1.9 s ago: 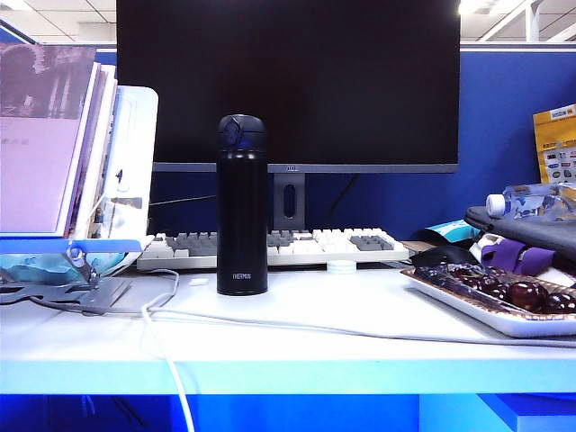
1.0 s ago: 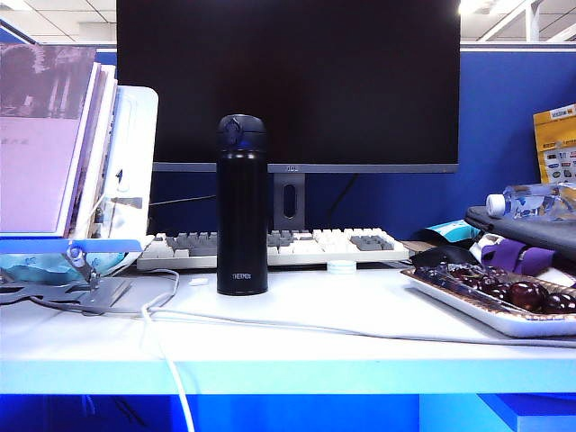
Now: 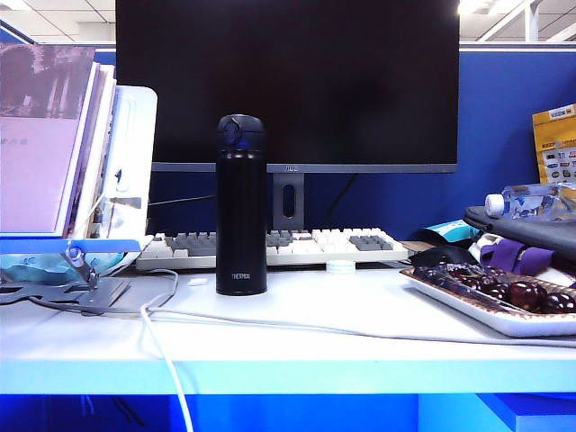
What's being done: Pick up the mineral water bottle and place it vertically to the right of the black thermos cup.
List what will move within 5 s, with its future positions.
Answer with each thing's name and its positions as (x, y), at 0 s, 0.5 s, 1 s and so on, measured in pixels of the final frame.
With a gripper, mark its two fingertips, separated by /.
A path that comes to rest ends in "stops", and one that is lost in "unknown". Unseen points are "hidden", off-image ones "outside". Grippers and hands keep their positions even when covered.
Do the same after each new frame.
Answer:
clear mineral water bottle: (550, 203) (550, 203) (550, 203) (550, 203) (550, 203) (550, 203) (550, 203) (551, 200) (549, 190) (547, 139) (534, 71)
robot's right gripper: outside outside outside (565, 148)/(565, 102) (528, 169)/(525, 126) (523, 205)/(521, 161) (536, 216)/(534, 172) (537, 211)/(536, 180) (533, 192)/(536, 176) (528, 132)/(539, 117) outside

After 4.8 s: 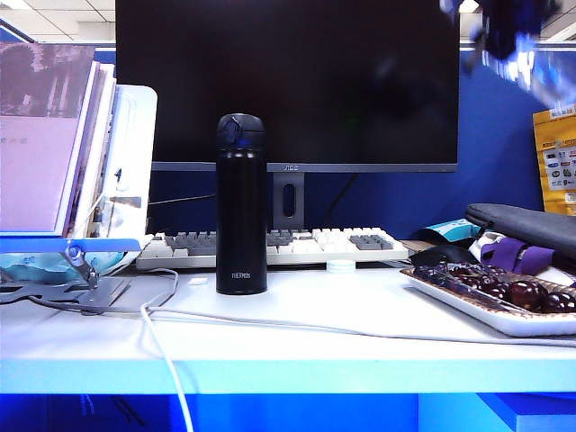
clear mineral water bottle: (534, 71) hidden hidden hidden (379, 25) (331, 80) (335, 62) (344, 37) (354, 43) (347, 129) (330, 147)
robot's right gripper: (507, 52)/(523, 37) outside outside outside outside (321, 50)/(337, 57) (321, 44)/(337, 52) outside outside (342, 97)/(359, 103) (324, 134)/(341, 139)

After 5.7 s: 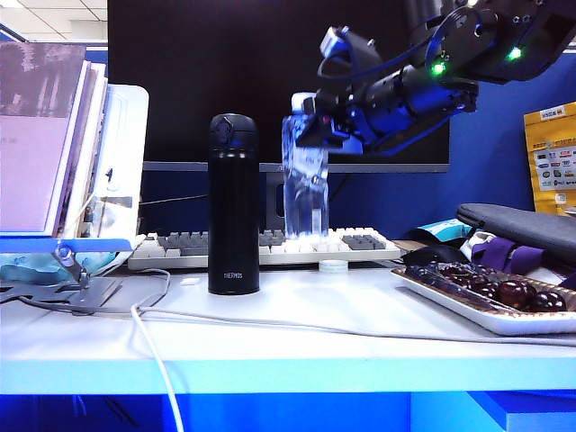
clear mineral water bottle: (305, 170) (293, 198) (286, 214) (285, 220) stops
robot's right gripper: (298, 140)/(314, 144) (283, 177)/(299, 180) (279, 185)/(294, 188) (275, 193)/(292, 197) (271, 193)/(296, 197) (264, 187)/(300, 194) (264, 153)/(302, 161) (313, 2)/(321, 5) outside outside outside

